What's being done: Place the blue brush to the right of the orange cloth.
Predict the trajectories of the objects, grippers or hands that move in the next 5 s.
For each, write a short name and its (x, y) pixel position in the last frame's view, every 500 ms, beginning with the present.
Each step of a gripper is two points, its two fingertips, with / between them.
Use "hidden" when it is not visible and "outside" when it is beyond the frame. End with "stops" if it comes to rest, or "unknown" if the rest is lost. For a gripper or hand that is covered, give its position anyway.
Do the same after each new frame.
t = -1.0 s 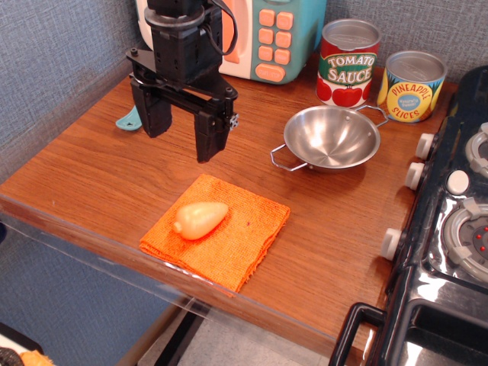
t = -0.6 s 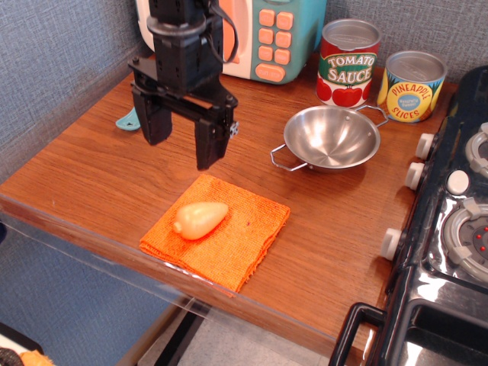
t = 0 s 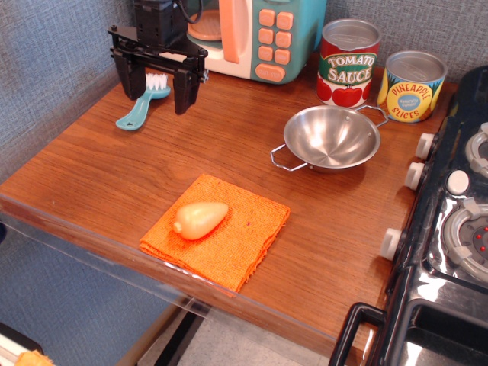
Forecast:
blue brush: (144, 101) (142, 101) (139, 99) (140, 91) (157, 60) (209, 99) (288, 187) (321, 239) (322, 272) stops
black robot gripper: (134, 98)/(181, 113) (124, 95)/(169, 105) (120, 94)/(162, 103) (122, 87)/(161, 94) (139, 51)/(180, 59) (190, 84)/(236, 98) (268, 167)/(316, 193) (299, 218)/(347, 247) (294, 246)/(347, 282) (287, 190)/(347, 231) (249, 154)/(314, 188)

